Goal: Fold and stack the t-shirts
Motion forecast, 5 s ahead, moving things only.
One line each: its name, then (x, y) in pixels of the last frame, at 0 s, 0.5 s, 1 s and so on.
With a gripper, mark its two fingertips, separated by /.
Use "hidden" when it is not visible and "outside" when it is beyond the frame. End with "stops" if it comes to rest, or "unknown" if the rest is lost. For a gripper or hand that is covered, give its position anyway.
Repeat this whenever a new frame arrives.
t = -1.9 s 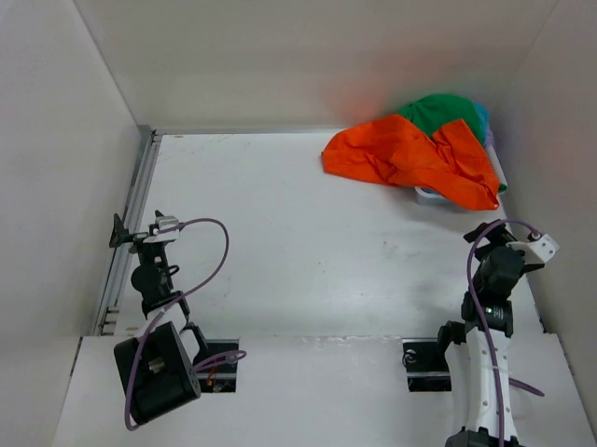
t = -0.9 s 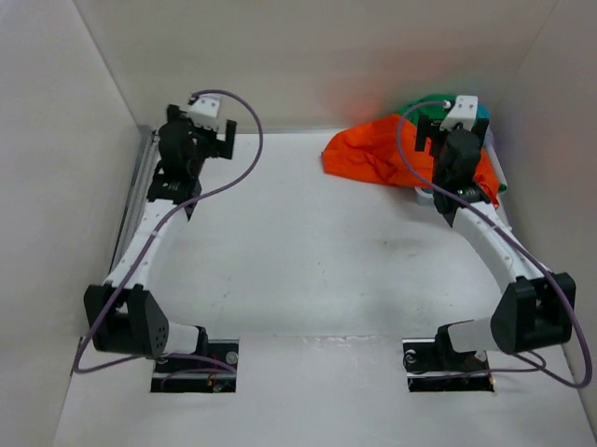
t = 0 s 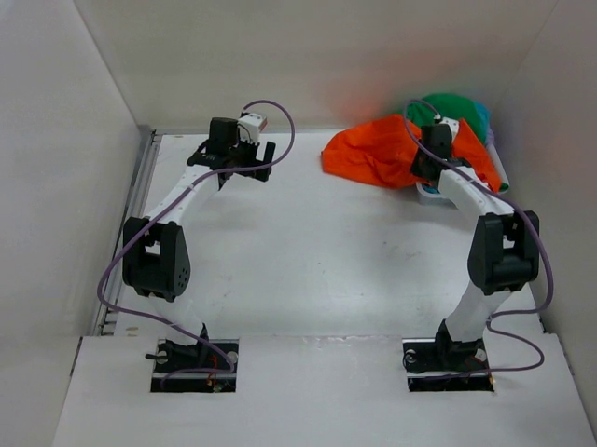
orange t-shirt: (412, 160) (411, 164) (415, 150) (310, 194) (290, 211) (281, 224) (277, 235) (286, 243) (289, 245) (287, 220) (278, 151)
robot's left gripper: (242, 160)/(271, 171) (242, 160)/(271, 171) (243, 161)/(273, 173) (180, 128)/(215, 135) (239, 215)/(258, 238) (218, 266)/(233, 291) (217, 283)/(219, 284) (218, 273)/(219, 275) (216, 271)/(218, 273) (213, 271)/(215, 272) (197, 198)/(198, 200)
robot's right gripper: (421, 169)/(421, 169) (443, 154)/(444, 154) (436, 104)/(437, 104) (330, 83)/(342, 80) (333, 186)/(348, 184) (322, 226)/(340, 227) (349, 239)/(349, 239) (351, 220)/(367, 222) (334, 190)/(352, 191) (337, 194)/(337, 194) (343, 118)/(343, 118)

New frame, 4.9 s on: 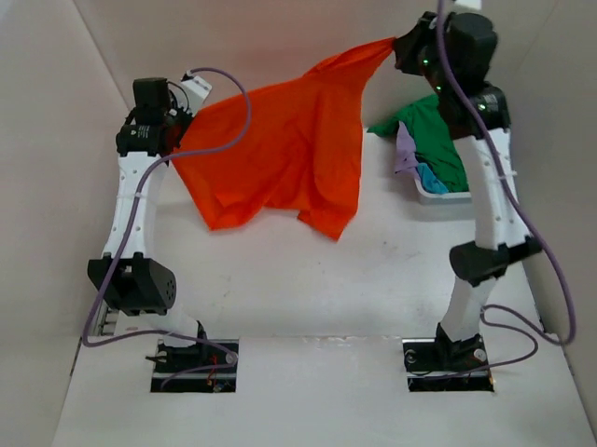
orange t-shirt: (281, 145) (270, 167) (276, 206) (277, 216) (279, 212) (281, 203) (277, 202) stops
robot's left gripper: (171, 127)/(173, 129) (180, 199)/(182, 201) (196, 262)/(204, 279) (215, 285)/(220, 302) (201, 277)/(202, 279) (207, 204)/(211, 208) (195, 192)/(206, 199) (208, 212)/(218, 216) (202, 203)/(213, 207) (211, 207)/(216, 209) (206, 206)/(212, 209)
robot's right gripper: (394, 41)/(394, 41) (376, 176)/(376, 176) (365, 250)/(365, 250) (371, 247)/(371, 247) (369, 245)/(369, 245) (358, 235)/(358, 235) (349, 230)/(349, 230) stops

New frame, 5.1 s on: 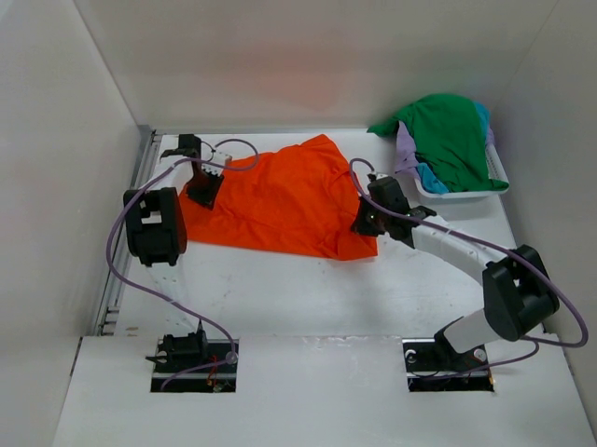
orange t-shirt: (275, 201) (275, 189) (275, 160) (276, 189) (276, 234) (274, 235) (274, 231) (274, 229) (274, 230) (276, 238) (283, 259)
robot's left gripper: (208, 206)/(213, 208) (208, 205)/(210, 205) (150, 107)/(152, 107) (177, 243)/(179, 244) (171, 266)/(174, 267) (170, 256)/(173, 256) (167, 258)/(170, 258) (160, 258)/(175, 259) (170, 253)/(184, 256) (182, 269)/(185, 269) (173, 280)/(186, 285)
robot's right gripper: (351, 227)/(351, 227) (354, 214)/(354, 214) (401, 85)/(401, 85) (379, 245)/(379, 245) (366, 267)/(366, 267) (355, 234)/(355, 234) (354, 220)/(354, 220) (353, 216)/(373, 218) (362, 266)/(380, 272) (371, 282)/(371, 282) (379, 300)/(395, 308)

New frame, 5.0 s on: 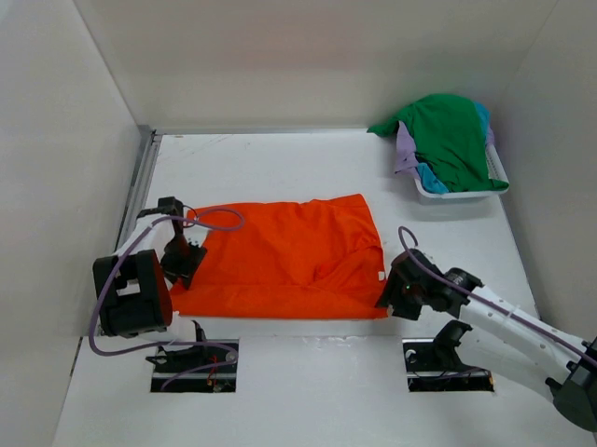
orange t-shirt: (283, 259) (283, 259) (283, 259) (283, 260) (281, 273) (281, 284) stops
robot's left gripper: (176, 282)/(187, 287) (164, 206)/(181, 209) (180, 209)/(195, 210) (190, 214)/(197, 214) (198, 223)/(200, 223) (191, 272)/(193, 272) (188, 269)/(190, 271) (189, 268)/(192, 269) (189, 268)/(192, 269) (188, 249)/(190, 250) (191, 255)/(194, 256)
robot's right gripper: (376, 304)/(391, 312) (353, 200)/(369, 202) (349, 189)/(367, 191) (350, 202)/(352, 202) (353, 213)/(353, 213) (345, 280)/(350, 280) (357, 258)/(364, 258) (350, 266)/(359, 266) (354, 268)/(354, 268) (356, 248)/(358, 249) (350, 254)/(366, 253)

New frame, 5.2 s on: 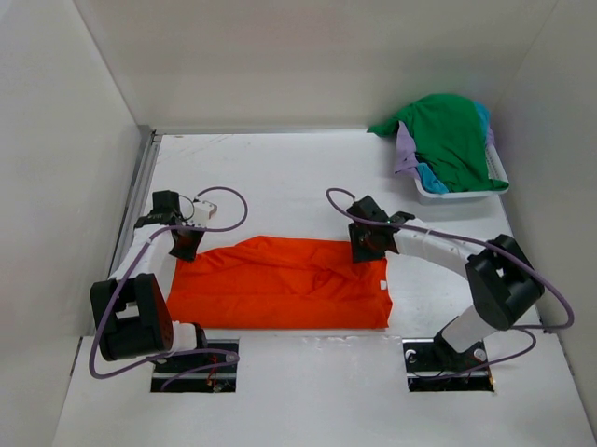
orange t-shirt: (281, 285) (283, 281) (291, 240) (291, 245) (291, 245) (291, 245) (291, 245) (291, 245) (291, 244) (293, 233) (293, 221)
robot's left gripper: (192, 257)/(194, 258) (193, 242)/(196, 243) (185, 202)/(188, 203) (196, 238)/(200, 239) (189, 238)/(202, 242) (193, 245)/(202, 245) (200, 236)/(202, 237) (200, 235)/(203, 236) (200, 236)/(202, 236) (195, 215)/(197, 215) (190, 190)/(193, 190)
robot's right gripper: (355, 260)/(362, 259) (352, 234)/(352, 234) (362, 190)/(362, 190) (358, 224)/(358, 224) (354, 226)/(355, 226) (354, 226)/(355, 226) (354, 223)/(360, 222) (358, 220)/(361, 219) (360, 226)/(360, 226) (354, 199)/(354, 199) (357, 142)/(357, 142)

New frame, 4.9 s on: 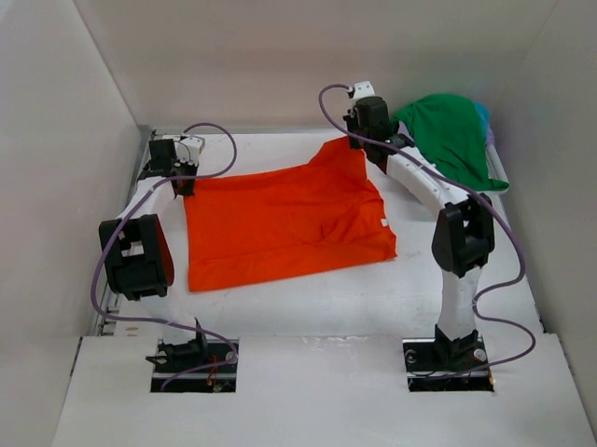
orange t-shirt: (293, 220) (289, 235) (289, 239) (289, 239) (289, 240) (289, 241) (289, 242) stops
robot's left gripper: (189, 187)/(192, 188) (191, 219)/(194, 220) (189, 227)/(192, 229) (184, 237)/(194, 244) (186, 222)/(196, 227) (195, 240)/(202, 244) (179, 234)/(189, 237) (190, 248)/(199, 248) (194, 244)/(200, 245) (194, 239)/(198, 239) (191, 240)/(193, 241)
robot's right gripper: (355, 133)/(355, 133) (354, 187)/(354, 187) (361, 206)/(361, 206) (364, 209)/(364, 209) (364, 216)/(364, 216) (364, 217)/(364, 217) (364, 217)/(364, 217) (364, 219)/(364, 219) stops

